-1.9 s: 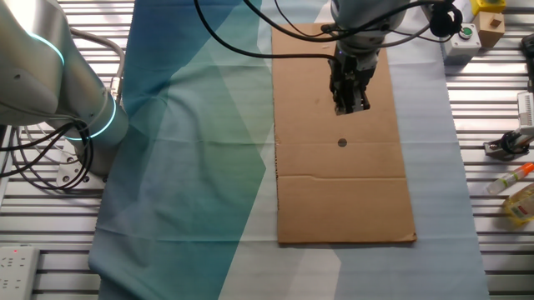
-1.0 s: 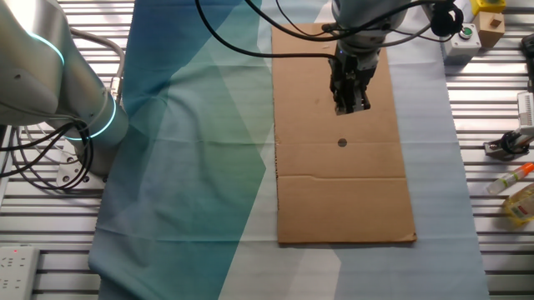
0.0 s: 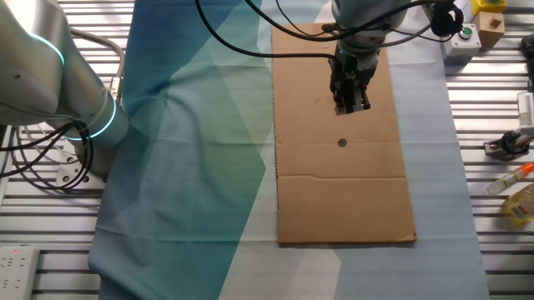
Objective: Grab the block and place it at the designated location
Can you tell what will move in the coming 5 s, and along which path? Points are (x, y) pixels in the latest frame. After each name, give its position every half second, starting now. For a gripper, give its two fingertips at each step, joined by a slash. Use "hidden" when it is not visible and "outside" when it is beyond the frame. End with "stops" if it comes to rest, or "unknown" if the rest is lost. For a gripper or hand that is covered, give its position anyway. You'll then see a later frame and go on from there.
gripper: (340, 112)/(340, 112) (340, 112)/(340, 112) (340, 112)/(340, 112) (340, 112)/(340, 112) (340, 111)/(340, 111) (342, 107)/(342, 107) (349, 103)/(349, 103) (348, 100)/(348, 100) stops

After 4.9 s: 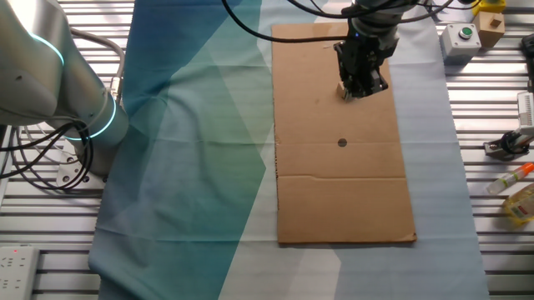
gripper: (349, 98)/(349, 98) (348, 97)/(348, 97) (348, 98)/(348, 98) (348, 98)/(348, 98) (348, 97)/(348, 97) (350, 90)/(354, 96) (360, 65)/(380, 92) (369, 57)/(391, 85) stops

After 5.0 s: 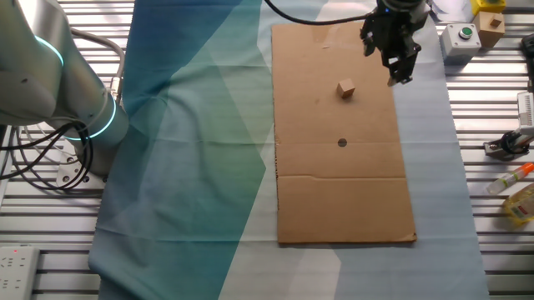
gripper: (368, 57)/(390, 83) (374, 61)/(388, 79) (380, 70)/(381, 71) (380, 70)/(380, 70) (381, 70)/(381, 70) (380, 70)/(380, 70) (379, 69)/(381, 71) (358, 49)/(374, 64) (336, 37)/(364, 64) (336, 46)/(365, 74) (335, 55)/(363, 82)

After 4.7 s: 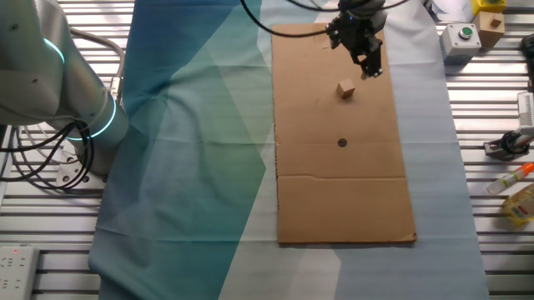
gripper: (335, 51)/(364, 79) (333, 60)/(360, 86) (336, 69)/(356, 90) (338, 71)/(359, 93) (340, 73)/(360, 95) (342, 75)/(362, 97) (343, 79)/(358, 95) (343, 80)/(358, 96) (346, 84)/(356, 95) (347, 86)/(354, 93) (350, 85)/(357, 92)

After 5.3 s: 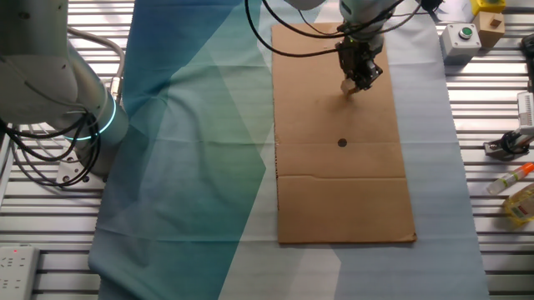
small wooden block: (350, 86) (352, 96) (348, 112) (348, 121) (353, 124) (351, 125) (344, 128) stops
gripper: (351, 84)/(358, 91) (353, 94)/(360, 102) (348, 110)/(356, 118) (352, 119)/(361, 127) (353, 120)/(362, 128) (353, 121)/(362, 129) (343, 124)/(351, 132) stops

